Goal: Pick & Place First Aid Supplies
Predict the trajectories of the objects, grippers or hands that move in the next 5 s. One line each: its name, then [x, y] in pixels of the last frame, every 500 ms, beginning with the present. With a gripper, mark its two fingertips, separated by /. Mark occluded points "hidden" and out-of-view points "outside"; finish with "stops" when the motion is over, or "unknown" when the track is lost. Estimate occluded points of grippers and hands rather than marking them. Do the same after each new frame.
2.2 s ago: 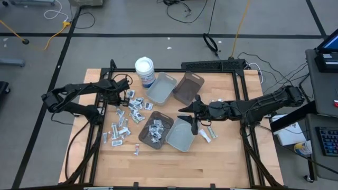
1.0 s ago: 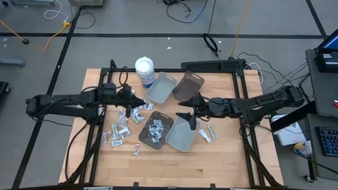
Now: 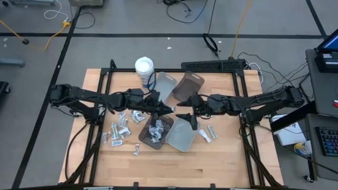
small white sachet: [173, 109] [177, 111] [177, 112] [182, 101] hidden [189, 90] [189, 89] hidden hidden hidden hidden
robot's left gripper: [175, 111]/[175, 111] [178, 113]/[178, 113] [175, 114]/[175, 116] [172, 116]/[172, 119] [171, 115]/[171, 118] [170, 115]/[170, 117] [170, 115]/[170, 117] [168, 114]/[168, 117] [147, 109]/[150, 112] [133, 110]/[136, 113] [136, 110]/[137, 115]
robot's right gripper: [176, 113]/[177, 104] [176, 113]/[177, 109] [178, 109]/[178, 108] [185, 102]/[185, 102] [184, 90]/[184, 90] [188, 86]/[188, 85] [184, 90]/[187, 84] [170, 95]/[172, 88] [171, 105]/[172, 97] stops

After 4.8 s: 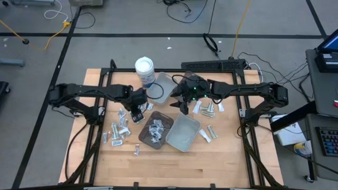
small white sachet: hidden hidden hidden hidden hidden [166, 102] [166, 102] [169, 101] [178, 93] hidden hidden
long white packet: [134, 118] hidden hidden [139, 120] [141, 120] [143, 120] stops
robot's left gripper: [136, 109]/[138, 114] [138, 111]/[137, 116] [138, 115]/[138, 117] [140, 113]/[140, 113] [150, 105]/[150, 105] [164, 100]/[164, 100] [167, 102]/[167, 102] [167, 102]/[167, 103] [163, 106]/[165, 108] stops
robot's right gripper: [170, 104]/[170, 96] [169, 104]/[170, 96] [169, 104]/[170, 95] [168, 102]/[168, 95] [168, 102]/[168, 95] [167, 103]/[167, 95] [167, 102]/[167, 96] [167, 99]/[167, 99] [179, 89]/[179, 89] [185, 87]/[185, 87] [186, 89]/[187, 86]

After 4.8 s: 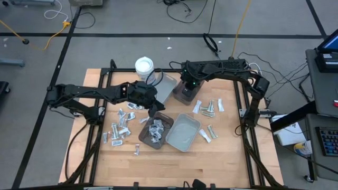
small white sachet: [130, 116] [130, 116] [130, 116] hidden hidden hidden hidden [158, 96] [165, 93] [168, 92] [172, 92]
robot's left gripper: [164, 106]/[166, 108] [162, 107]/[163, 110] [141, 114]/[143, 116] [128, 112]/[132, 115] [127, 113]/[131, 117] [131, 116]/[131, 117] [147, 107]/[147, 107] [160, 95]/[160, 95] [168, 94]/[168, 94] stops
robot's right gripper: [186, 87]/[186, 86] [185, 90]/[188, 84] [182, 87]/[186, 81] [182, 88]/[186, 81] [181, 89]/[184, 83] [179, 89]/[181, 83] [178, 88]/[180, 80] [169, 96]/[170, 89] [163, 99]/[163, 91] [163, 97]/[164, 95] [165, 94]/[165, 94]

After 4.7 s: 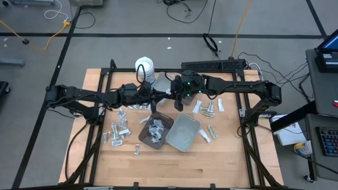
small white sachet: [168, 92] [174, 91] [180, 91] [185, 90] hidden [185, 87] stops
small white sachet: [121, 113] [121, 113] [121, 113] [121, 113] [121, 113] [121, 113] [121, 113] [121, 113] [121, 113] [122, 115] [131, 113]
robot's left gripper: [168, 94]/[168, 94] [164, 93]/[166, 97] [161, 98]/[163, 101] [162, 99]/[163, 101] [162, 99]/[163, 101] [154, 105]/[157, 107] [130, 114]/[134, 115] [119, 111]/[124, 112] [119, 113]/[124, 114] [121, 113]/[121, 113] [135, 110]/[135, 110]
robot's right gripper: [164, 96]/[164, 96] [168, 94]/[168, 94] [180, 84]/[180, 84] [186, 82]/[186, 82] [186, 90]/[187, 90] [185, 90]/[189, 84] [185, 91]/[189, 83] stops

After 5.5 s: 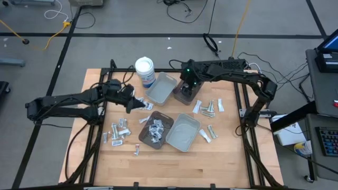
small white sachet: [145, 105] [156, 101] [166, 102] [166, 104] [166, 104] [170, 105] [181, 90] [186, 87] stops
robot's left gripper: [146, 105]/[146, 105] [157, 102]/[157, 102] [167, 104]/[166, 104] [166, 104]/[166, 104] [166, 103]/[166, 104] [164, 99]/[165, 100] [164, 102]/[165, 102] [164, 102]/[165, 103] [163, 102]/[164, 102] [150, 102]/[153, 102] [133, 108]/[137, 110]
robot's right gripper: [180, 90]/[184, 82] [167, 100]/[167, 92] [167, 107]/[166, 99] [167, 105]/[166, 101] [167, 104]/[167, 104] [172, 106]/[172, 106] [183, 87]/[183, 87] [190, 85]/[190, 85] [188, 88]/[190, 85] stops

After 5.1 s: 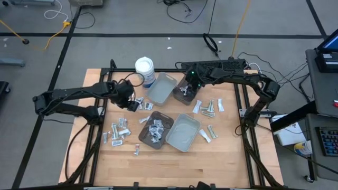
small white sachet: hidden hidden hidden hidden hidden hidden [148, 94] [164, 93] [165, 93] [171, 91] [180, 88]
robot's left gripper: [130, 107]/[135, 109] [127, 100]/[132, 103] [127, 104]/[132, 106] [128, 105]/[130, 106] [128, 107]/[128, 107] [136, 103]/[136, 103] [149, 96]/[149, 96] [164, 94]/[164, 94] [166, 94]/[166, 94] [163, 96]/[164, 98] [164, 97]/[166, 99]
robot's right gripper: [186, 88]/[189, 82] [186, 88]/[189, 82] [186, 88]/[188, 82] [180, 82]/[183, 77] [177, 87]/[179, 81] [174, 93]/[176, 87] [166, 95]/[167, 89] [164, 93]/[165, 87] [164, 94]/[165, 91] [170, 90]/[170, 90] [186, 84]/[186, 84]

